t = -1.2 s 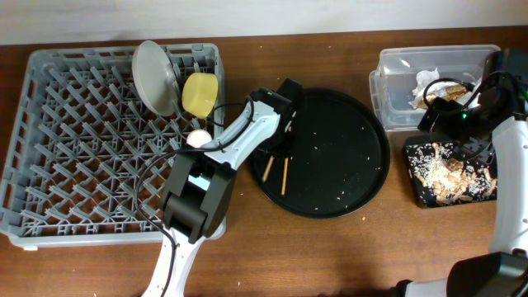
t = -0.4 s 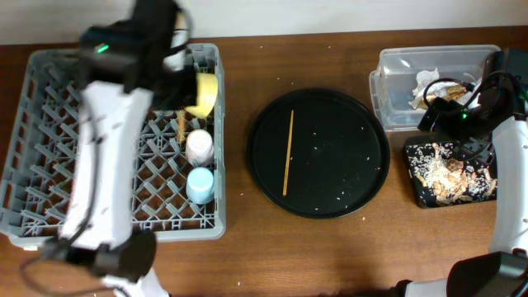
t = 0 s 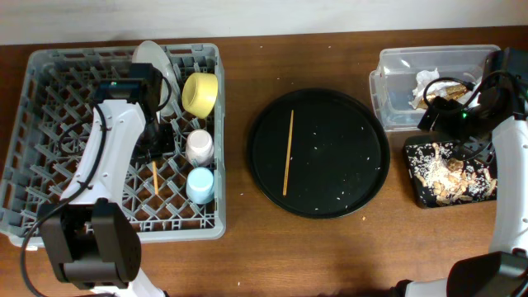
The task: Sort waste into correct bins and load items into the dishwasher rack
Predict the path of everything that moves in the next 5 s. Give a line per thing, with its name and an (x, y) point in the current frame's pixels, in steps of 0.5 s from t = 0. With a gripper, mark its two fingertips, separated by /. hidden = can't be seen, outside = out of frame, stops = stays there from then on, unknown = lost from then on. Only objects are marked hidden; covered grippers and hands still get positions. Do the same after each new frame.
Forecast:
wooden chopstick: (153, 155) (163, 157) stops
wooden chopstick: (288, 153) (288, 153) (288, 153) (283, 135) (191, 139) (164, 162) stops
robot's left gripper: (154, 161)/(154, 161) (151, 143)/(174, 141) (279, 158)/(299, 166) (284, 160)/(284, 160) (166, 148)/(166, 148) (155, 117)/(184, 117) (146, 86)/(193, 84) (146, 86)/(194, 83) (146, 86)/(194, 83) (125, 131)/(173, 132) (126, 190)/(172, 189)
robot's right gripper: (422, 126)/(463, 149) (423, 125)/(463, 148) (423, 126)/(463, 149) (422, 126)/(463, 149) (421, 126)/(461, 149) (419, 129)/(459, 152) (450, 201)/(509, 224) (378, 176)/(421, 175) (373, 179)/(414, 178) stops

